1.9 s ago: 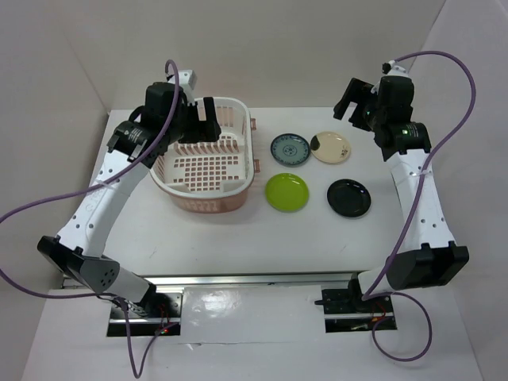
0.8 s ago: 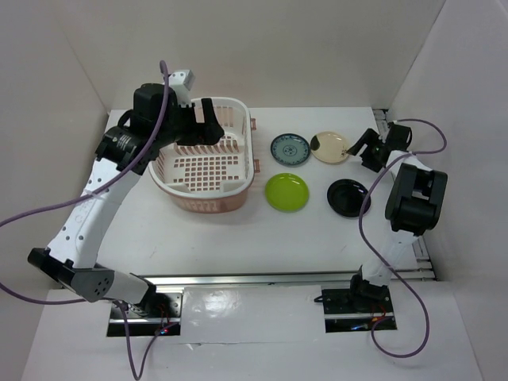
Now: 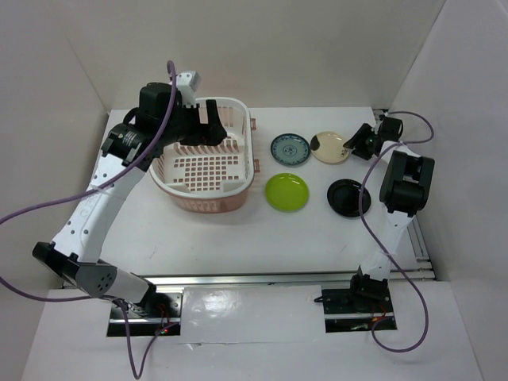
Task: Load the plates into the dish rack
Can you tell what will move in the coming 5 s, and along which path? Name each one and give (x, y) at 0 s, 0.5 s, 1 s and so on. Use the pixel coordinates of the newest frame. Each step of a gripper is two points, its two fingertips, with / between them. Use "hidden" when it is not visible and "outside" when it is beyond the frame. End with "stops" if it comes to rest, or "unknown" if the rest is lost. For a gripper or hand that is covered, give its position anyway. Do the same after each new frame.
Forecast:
cream plate with dark patch: (330, 148) (327, 143) (335, 138) (342, 104) (292, 117) (260, 127) (252, 126) (212, 113) hidden hidden hidden
robot's left gripper: (199, 131)/(226, 133) (201, 130)/(228, 132) (202, 129)/(229, 131) (217, 128)/(242, 130) (233, 128)/(254, 128) (238, 130)/(244, 130) (232, 126)/(232, 126) (195, 115)/(195, 115) (169, 115)/(169, 115) (165, 128)/(165, 128) (167, 133)/(167, 133)
robot's right gripper: (343, 146)/(352, 153) (344, 148)/(345, 148) (352, 142)/(352, 142) (365, 111)/(365, 111) (298, 114)/(298, 114) (279, 119)/(279, 119) (264, 121)/(281, 119) (284, 112)/(308, 115) (280, 127)/(304, 130) (273, 135)/(297, 136) (271, 136)/(294, 137)

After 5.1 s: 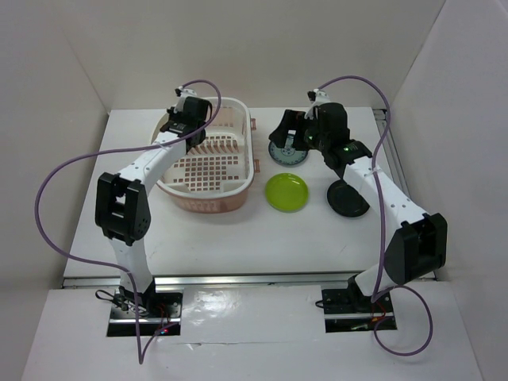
blue patterned plate: (288, 149) (288, 149) (288, 149) (288, 149) (288, 149) (288, 149) (288, 149) (288, 149) (288, 149) (289, 149) (296, 140)
robot's left gripper: (167, 132)/(167, 132) (169, 131)/(169, 131) (170, 135)/(170, 135) (172, 135)/(173, 135) (175, 136)/(175, 136) (172, 137)/(182, 138) (168, 134)/(191, 135) (198, 109)/(226, 111) (209, 119)/(234, 121) (207, 122)/(232, 125) (207, 126)/(232, 127)
robot's right gripper: (270, 136)/(293, 137) (269, 137)/(292, 138) (268, 138)/(290, 139) (266, 139)/(289, 141) (266, 140)/(288, 141) (266, 140)/(288, 141) (268, 139)/(290, 141) (306, 148)/(323, 157) (300, 146)/(314, 153) (303, 152)/(304, 153) (315, 155)/(315, 155)

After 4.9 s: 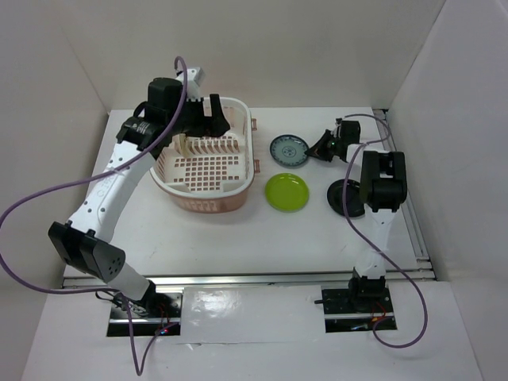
blue patterned plate: (290, 150) (305, 118) (270, 124) (265, 126) (247, 122) (212, 119) (196, 117) hidden hidden hidden hidden
robot's left gripper: (204, 124)/(230, 126) (222, 126)/(244, 125) (237, 122)/(256, 118) (247, 120)/(247, 120) (238, 114)/(238, 114) (189, 110)/(189, 110) (187, 109)/(187, 109) (186, 108)/(186, 108) (185, 115)/(185, 115) (184, 117)/(184, 117) (183, 120)/(183, 120)
robot's right gripper: (308, 154)/(308, 154) (328, 120)/(328, 120) (290, 123)/(290, 123) (286, 124)/(286, 124) (273, 124)/(289, 129) (284, 123)/(302, 128) (276, 129)/(293, 134) (275, 129)/(293, 134) (273, 131)/(290, 136) stops

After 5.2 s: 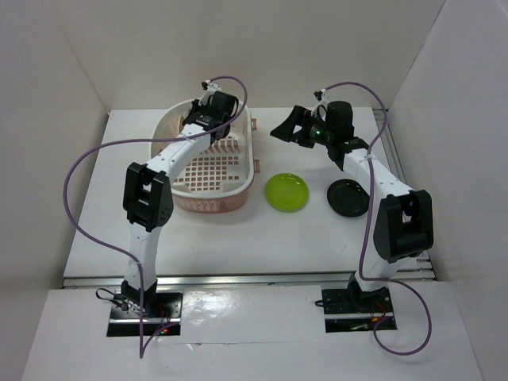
lime green plate: (287, 192) (287, 192) (287, 192) (287, 192) (287, 192) (287, 192) (287, 192) (287, 192) (285, 190) (283, 188) (292, 169)
robot's left gripper: (185, 124)/(185, 124) (188, 127)/(188, 127) (191, 133)/(191, 133) (187, 132)/(195, 134) (180, 122)/(204, 125) (188, 112)/(220, 115) (212, 142)/(239, 148) (229, 148)/(253, 157) (227, 145)/(251, 154) (226, 140)/(251, 149) (233, 143)/(258, 151)
robot's right gripper: (271, 133)/(288, 137) (271, 133)/(288, 138) (271, 133)/(288, 138) (271, 133)/(288, 138) (274, 134)/(292, 139) (292, 155)/(313, 160) (298, 189)/(319, 196) (291, 200)/(310, 209) (289, 192)/(306, 200) (303, 194)/(303, 194) (311, 179)/(311, 179)

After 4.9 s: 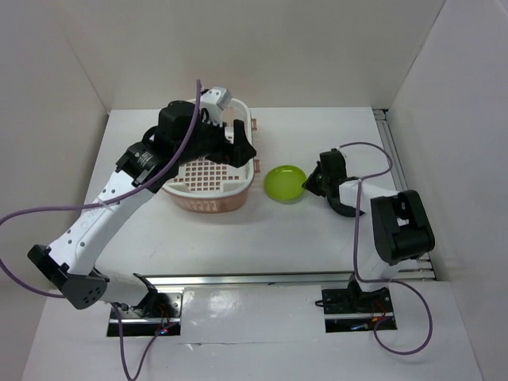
lime green plate: (285, 183) (295, 145) (286, 134) (269, 130) (227, 114) (217, 116) (210, 120) hidden hidden (209, 137) (209, 138)
robot's left gripper: (231, 143)/(256, 152) (244, 135)/(269, 142) (258, 130)/(275, 134) (265, 126)/(266, 126) (218, 105)/(219, 105) (205, 110)/(206, 110) (195, 115)/(196, 115) (200, 121)/(200, 121) (198, 127)/(199, 127) (202, 130)/(202, 130) (202, 132)/(205, 132)
robot's right gripper: (306, 186)/(306, 186) (325, 142)/(325, 142) (306, 135)/(306, 135) (297, 135)/(314, 140) (295, 138)/(314, 144) (288, 145)/(306, 150) (277, 156)/(295, 159) stops

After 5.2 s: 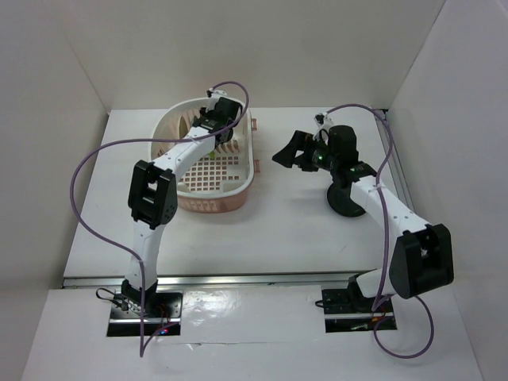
glossy black plate: (348, 198) (348, 198) (348, 198) (348, 198) (348, 198) (348, 197) (346, 195) (346, 189) (337, 163) (297, 150) (292, 149)
robot's left gripper: (200, 132)/(205, 132) (195, 130)/(209, 130) (194, 114)/(215, 114) (222, 104)/(250, 110) (253, 146)/(274, 155) (257, 147)/(276, 160) (252, 139)/(273, 153) (255, 139)/(277, 152) (264, 128)/(287, 138) (272, 130)/(292, 139) (277, 133)/(279, 133)
robot's right gripper: (273, 157)/(292, 160) (272, 159)/(290, 162) (277, 157)/(297, 162) (348, 182)/(366, 202) (350, 212)/(362, 234) (354, 202)/(363, 221) (358, 208)/(359, 213) (356, 206)/(357, 207) (356, 172)/(357, 173) (315, 151)/(315, 151) (306, 148)/(317, 151)

